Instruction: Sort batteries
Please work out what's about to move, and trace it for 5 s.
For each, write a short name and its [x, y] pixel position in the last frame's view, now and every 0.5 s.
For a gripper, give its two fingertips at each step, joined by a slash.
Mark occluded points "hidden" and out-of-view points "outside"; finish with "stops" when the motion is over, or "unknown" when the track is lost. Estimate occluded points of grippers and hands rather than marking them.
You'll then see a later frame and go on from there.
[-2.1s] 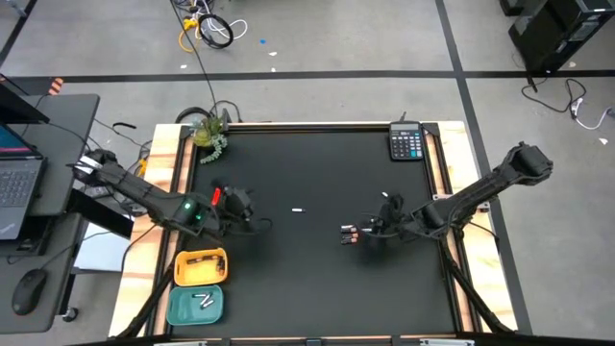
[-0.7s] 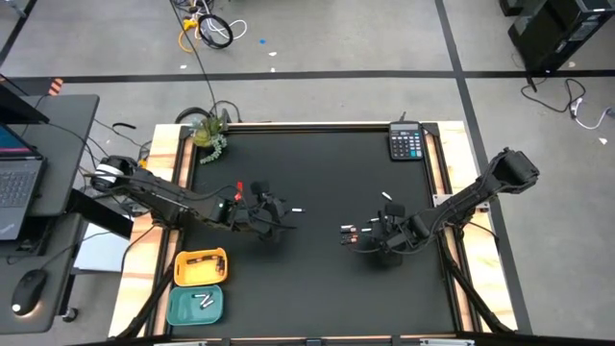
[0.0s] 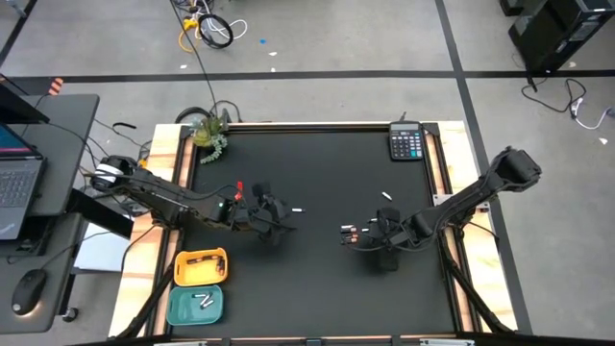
silver battery: hidden hidden [322, 232] [319, 229] [287, 238] [263, 244] hidden hidden [217, 309] stops
left gripper: [286, 203]/[288, 213] [302, 209]/[306, 220] [320, 224]/[322, 236] [321, 228]/[321, 235] [287, 235]/[288, 241] [246, 264]/[245, 269] [219, 302]/[215, 306] [221, 294]/[217, 300] [235, 264]/[232, 275] [271, 238]/[269, 253] [293, 211]/[292, 228]
right gripper: [380, 233]/[380, 237] [358, 230]/[358, 235] [328, 229]/[328, 234] [319, 227]/[319, 233] [321, 222]/[324, 229] [323, 207]/[324, 216] [321, 192]/[319, 202] [320, 200]/[320, 210] [319, 207]/[320, 217] [324, 219]/[325, 229] [333, 226]/[336, 238]

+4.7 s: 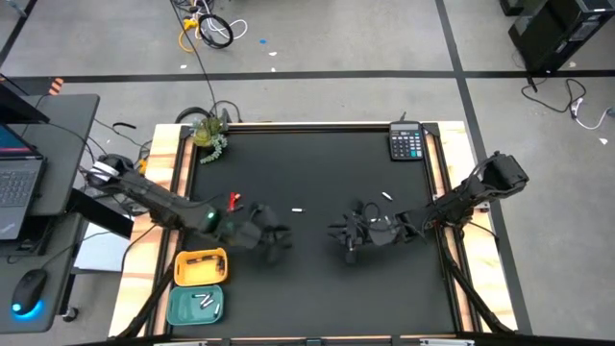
black and copper battery: hidden [349, 241] hidden hidden hidden hidden hidden hidden [321, 240] stops
left gripper: [290, 229]/[290, 245] [294, 200]/[293, 217] [294, 200]/[293, 218] [294, 201]/[293, 219] [294, 201]/[293, 219] [295, 202]/[294, 219] [305, 212]/[303, 229] [314, 222]/[312, 238] [324, 233]/[321, 248] stops
right gripper: [328, 226]/[329, 235] [336, 226]/[340, 240] [342, 231]/[346, 244] [348, 235]/[352, 248] [350, 238]/[352, 245] [350, 238]/[352, 244] [340, 238]/[341, 244] [330, 238]/[331, 243] [320, 238]/[321, 243] stops

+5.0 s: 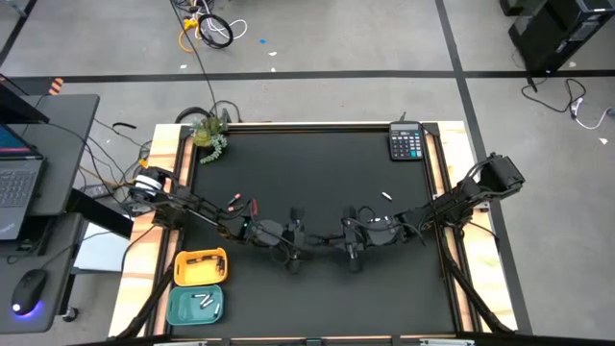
black and copper battery: [320, 240] [318, 236] [318, 237] [320, 232] hidden hidden hidden [209, 259] stops
left gripper: [324, 237]/[322, 246] [324, 232]/[314, 251] [322, 233]/[317, 244] [321, 229]/[320, 235] [288, 235]/[287, 241] [233, 250]/[230, 255] [213, 254]/[209, 262] [241, 231]/[239, 244] [264, 212]/[265, 226] [275, 204]/[278, 217] [274, 204]/[276, 216]
right gripper: [320, 238]/[321, 243] [318, 235]/[319, 239] [319, 233]/[320, 241] [325, 232]/[327, 246] [327, 222]/[331, 237] [326, 205]/[329, 220] [325, 199]/[329, 213] [356, 199]/[359, 214] [378, 204]/[381, 218] [380, 212]/[385, 225] [381, 213]/[387, 226]

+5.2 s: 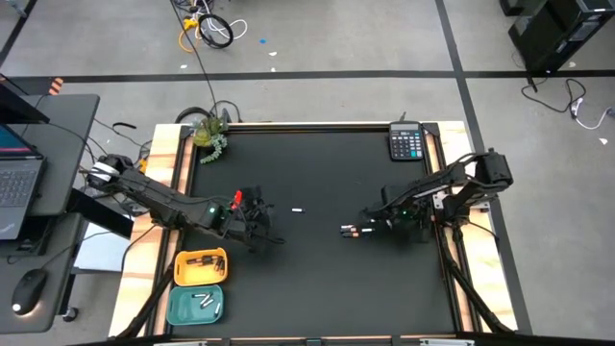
left gripper: [273, 206]/[275, 216] [270, 210]/[270, 222] [269, 211]/[269, 223] [269, 213]/[269, 224] [269, 215]/[269, 225] stops
right gripper: [381, 213]/[387, 226] [393, 205]/[395, 219] [399, 203]/[401, 217] [395, 206]/[397, 220] [387, 203]/[392, 216] [383, 197]/[390, 210] [383, 195]/[391, 207] stops

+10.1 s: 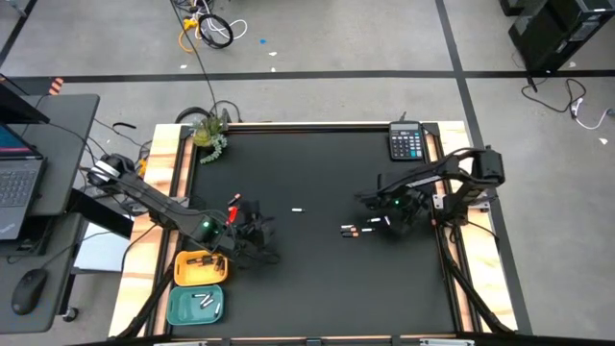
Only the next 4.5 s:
left gripper: [275, 218]/[276, 232] [276, 217]/[278, 231] [284, 216]/[286, 228] [289, 215]/[291, 229] stops

